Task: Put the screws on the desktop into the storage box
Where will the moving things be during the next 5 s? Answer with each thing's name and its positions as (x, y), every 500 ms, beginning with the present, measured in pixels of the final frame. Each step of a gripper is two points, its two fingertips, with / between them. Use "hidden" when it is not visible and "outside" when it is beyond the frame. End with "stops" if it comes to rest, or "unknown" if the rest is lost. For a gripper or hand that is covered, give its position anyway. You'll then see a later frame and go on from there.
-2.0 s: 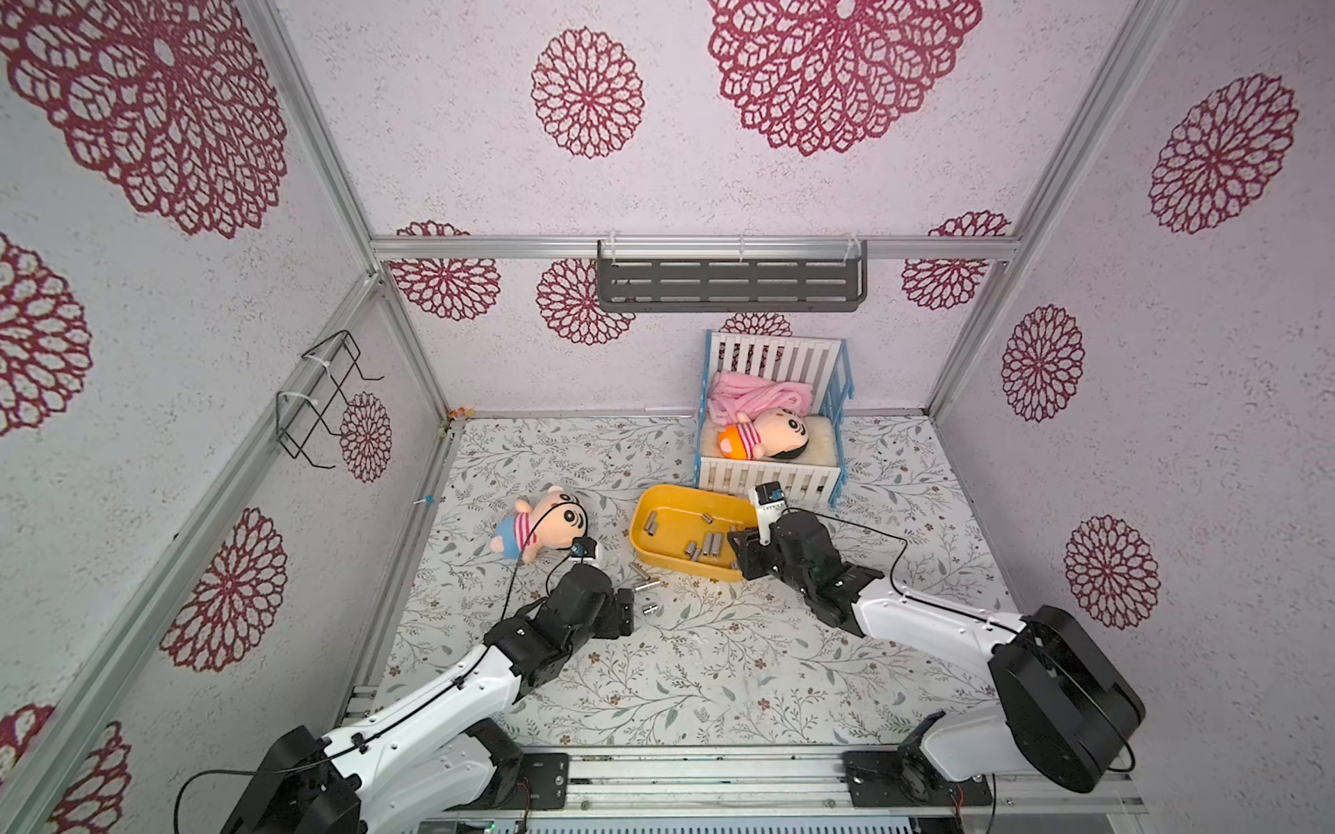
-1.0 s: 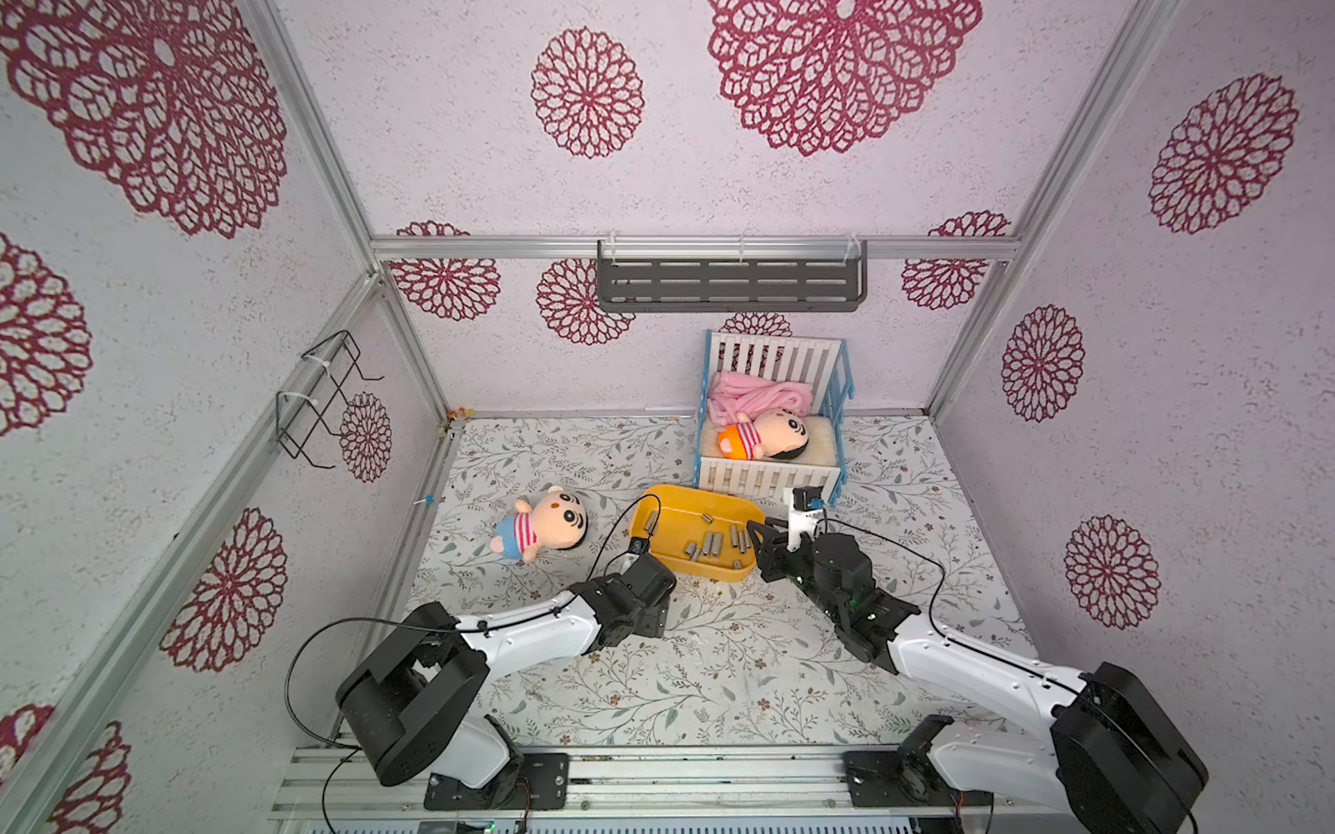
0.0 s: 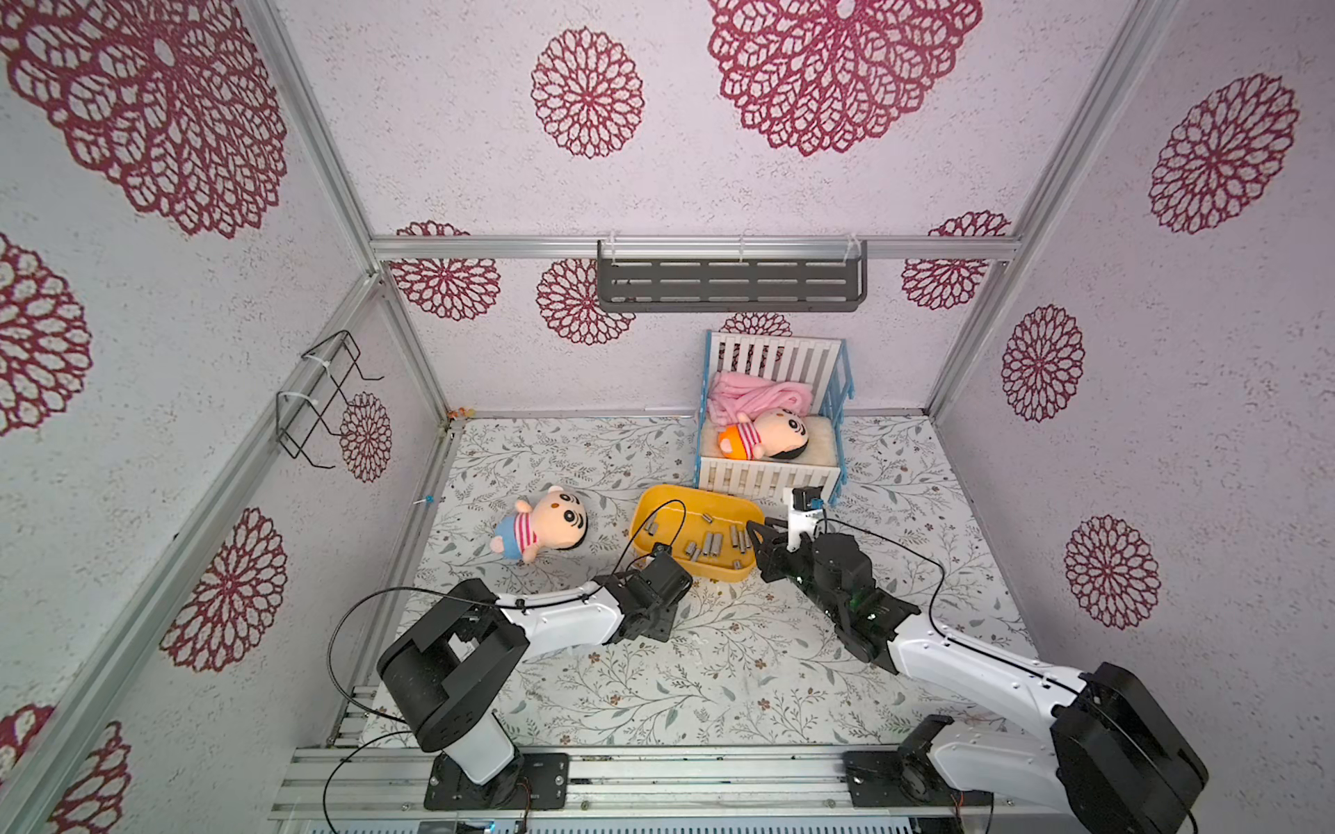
robot's left gripper: (639, 610)/(665, 618) (645, 612)/(662, 618) (648, 614)/(657, 617) (668, 545)/(678, 547) (676, 520)/(704, 524) (618, 559)/(662, 567) (612, 590)/(650, 597) (624, 589)/(653, 596) (635, 591)/(656, 596) stops

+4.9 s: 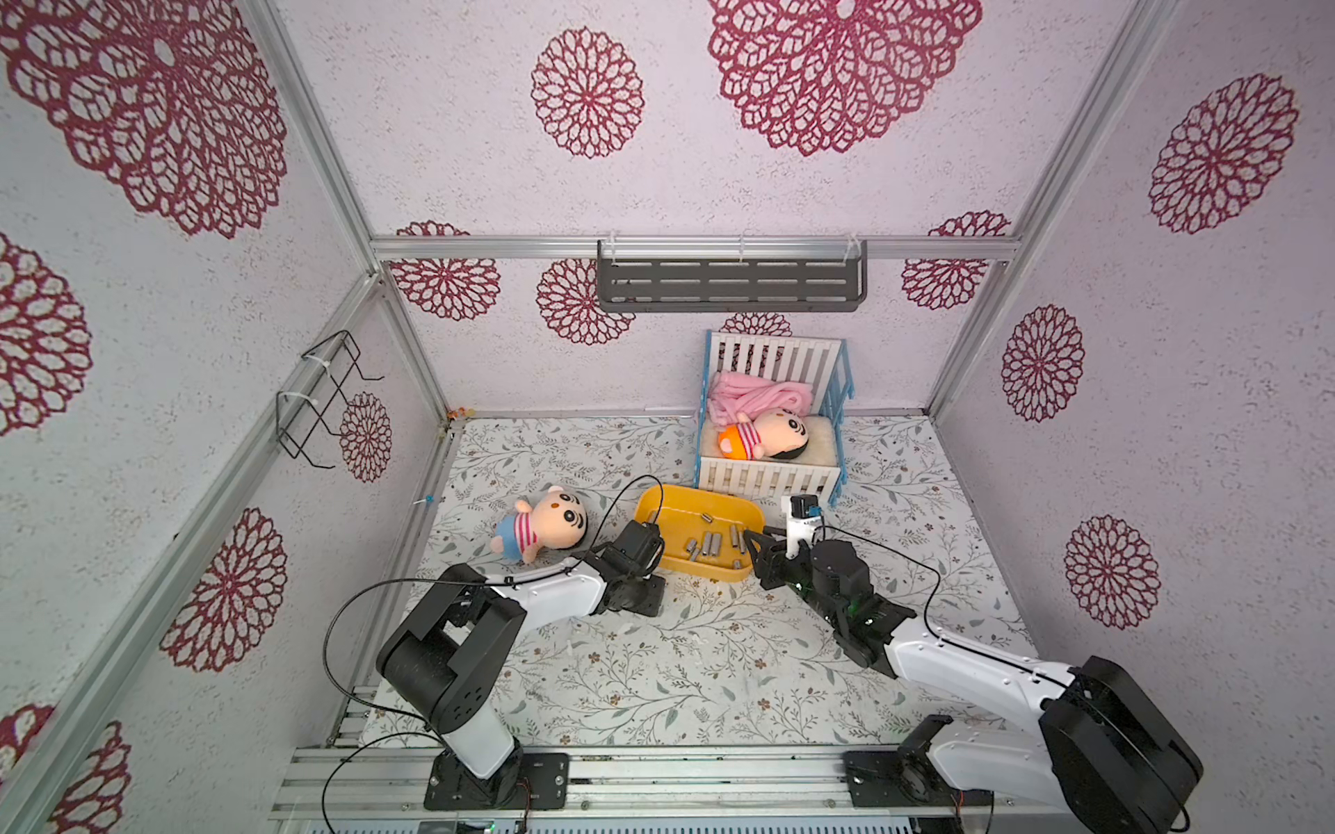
long silver screw: hidden hidden hidden (686, 567) hidden (659, 519) hidden (665, 507) (664, 509) (662, 512) hidden
robot's left gripper: (640, 594)/(658, 599) (650, 595)/(661, 598) (667, 616)/(676, 620) (675, 546)/(684, 548) (663, 514)/(701, 512) (592, 557)/(624, 550) (624, 568)/(646, 561) (627, 569)/(647, 562) (630, 573)/(643, 569) stops
robot's right gripper: (745, 534)/(763, 529) (744, 534)/(763, 530) (746, 532)/(764, 529) (776, 517)/(797, 517) stops

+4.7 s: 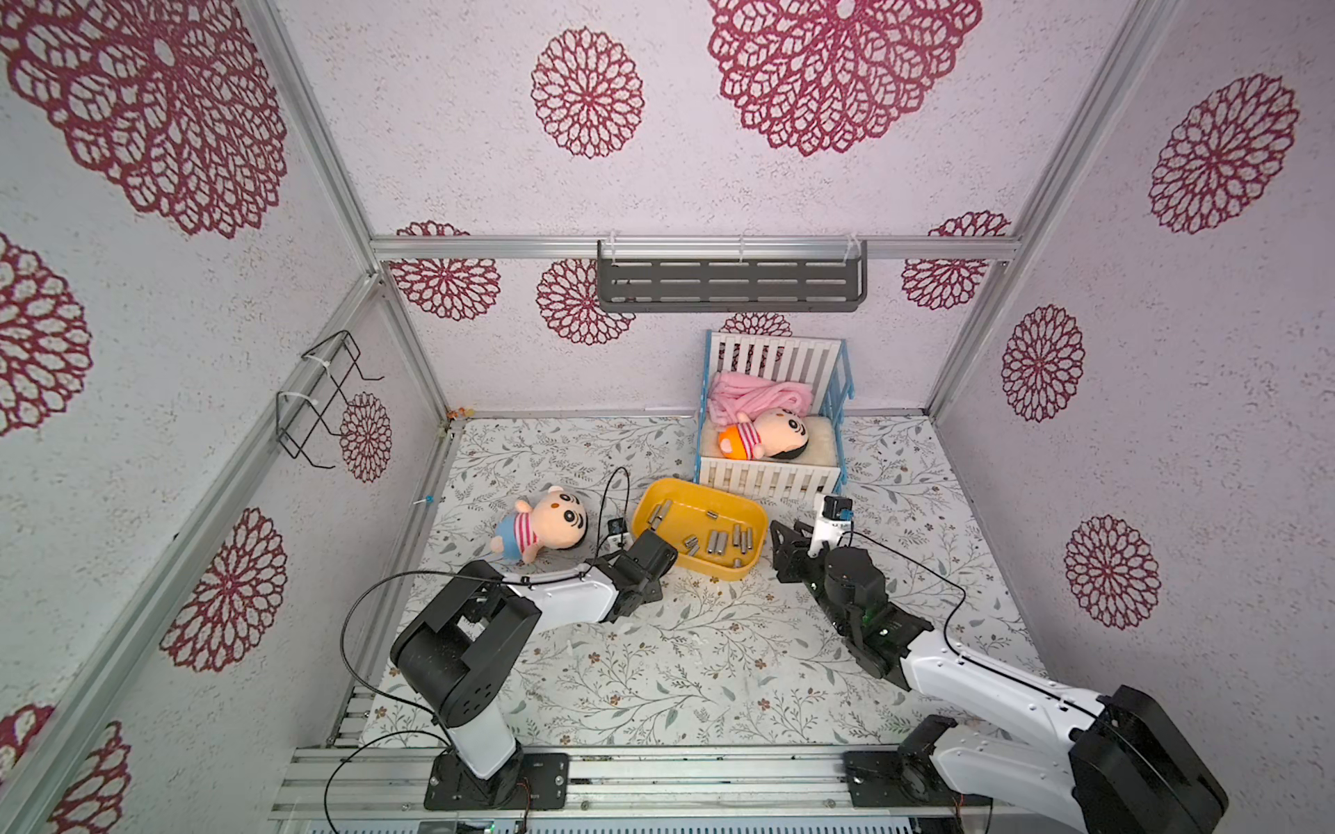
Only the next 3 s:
robot's left gripper: (632, 584)/(638, 583) (649, 535)/(656, 534) (675, 509)/(702, 507) (615, 488)/(671, 485) (489, 507)/(551, 495) (450, 545)/(505, 530) (449, 532)/(500, 514)
robot's right gripper: (772, 524)/(794, 524) (772, 524)/(794, 524) (771, 516)/(806, 517) (773, 511)/(822, 515) (839, 492)/(898, 503) (870, 526)/(929, 538) (853, 522)/(908, 527)

